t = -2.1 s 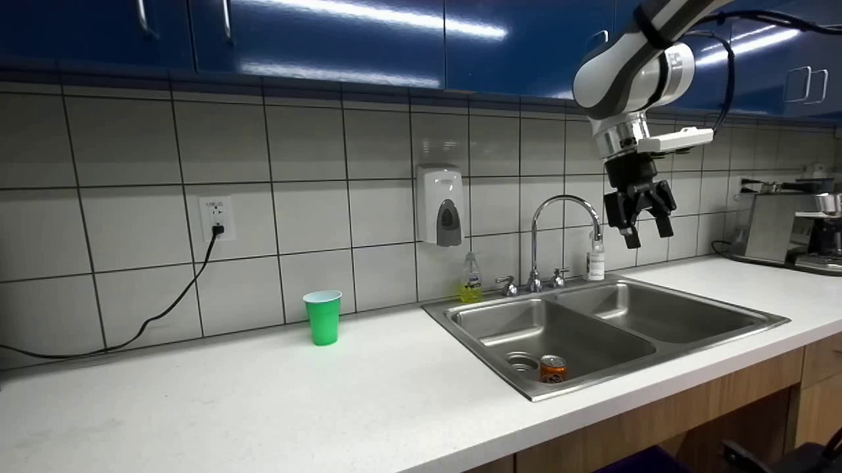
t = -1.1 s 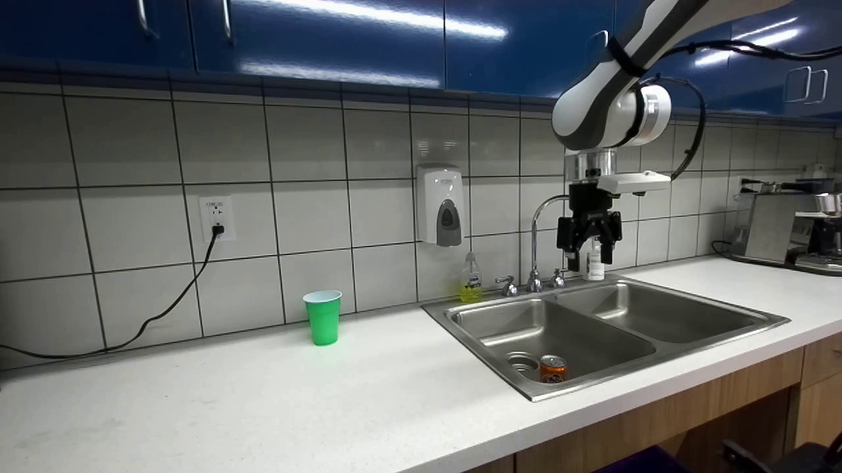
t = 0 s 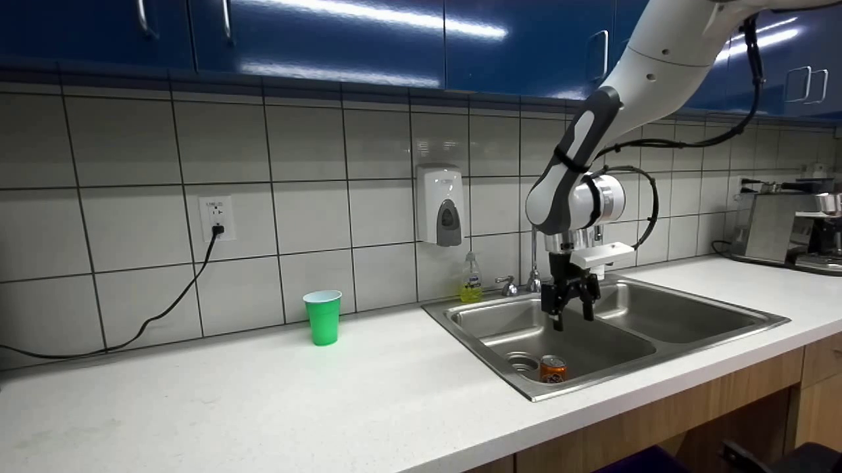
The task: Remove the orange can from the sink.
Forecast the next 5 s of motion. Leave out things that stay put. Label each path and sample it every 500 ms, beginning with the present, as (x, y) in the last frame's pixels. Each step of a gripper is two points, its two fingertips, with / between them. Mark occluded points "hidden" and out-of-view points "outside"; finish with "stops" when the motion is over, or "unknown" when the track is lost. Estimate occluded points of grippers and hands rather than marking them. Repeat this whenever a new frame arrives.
orange Fanta can: (554, 376) (554, 376) (554, 376) (554, 376) (554, 376) (554, 376) (554, 376) (554, 367) (555, 349) (555, 332) (543, 326)
gripper: (587, 320)/(561, 330) (585, 343)/(560, 355) (577, 353)/(552, 364) (574, 361)/(549, 372) (572, 366)/(547, 377) (571, 367)/(547, 378) (569, 367)/(545, 378) (564, 371)/(547, 378) (561, 364)/(544, 370) (562, 328)/(545, 333) (562, 304)/(545, 311)

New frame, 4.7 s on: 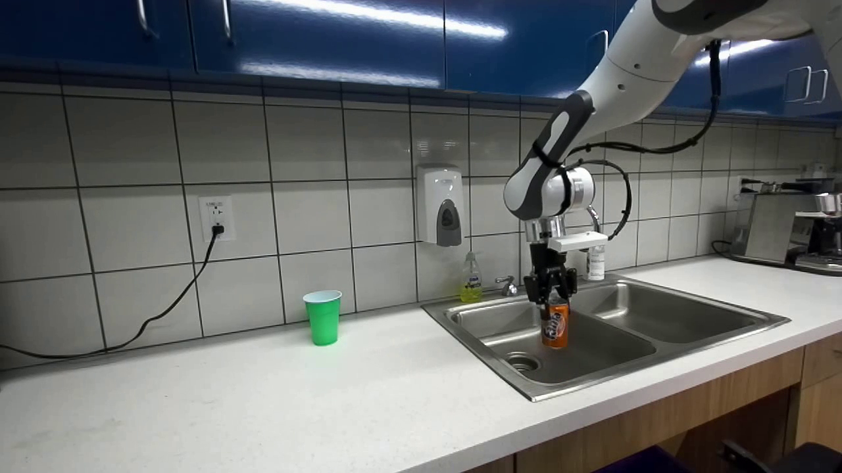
orange Fanta can: (555, 323) (532, 328) (509, 332) (485, 338) (471, 359) (467, 365) stops
gripper: (565, 314)/(547, 319) (552, 302)/(537, 309) (521, 307)/(508, 315) (492, 323)/(480, 334) (476, 341)/(465, 353) (472, 348)/(461, 361) (473, 329)/(456, 348) (481, 293)/(463, 310) (521, 273)/(502, 288) (581, 268)/(556, 280) (600, 271)/(572, 282)

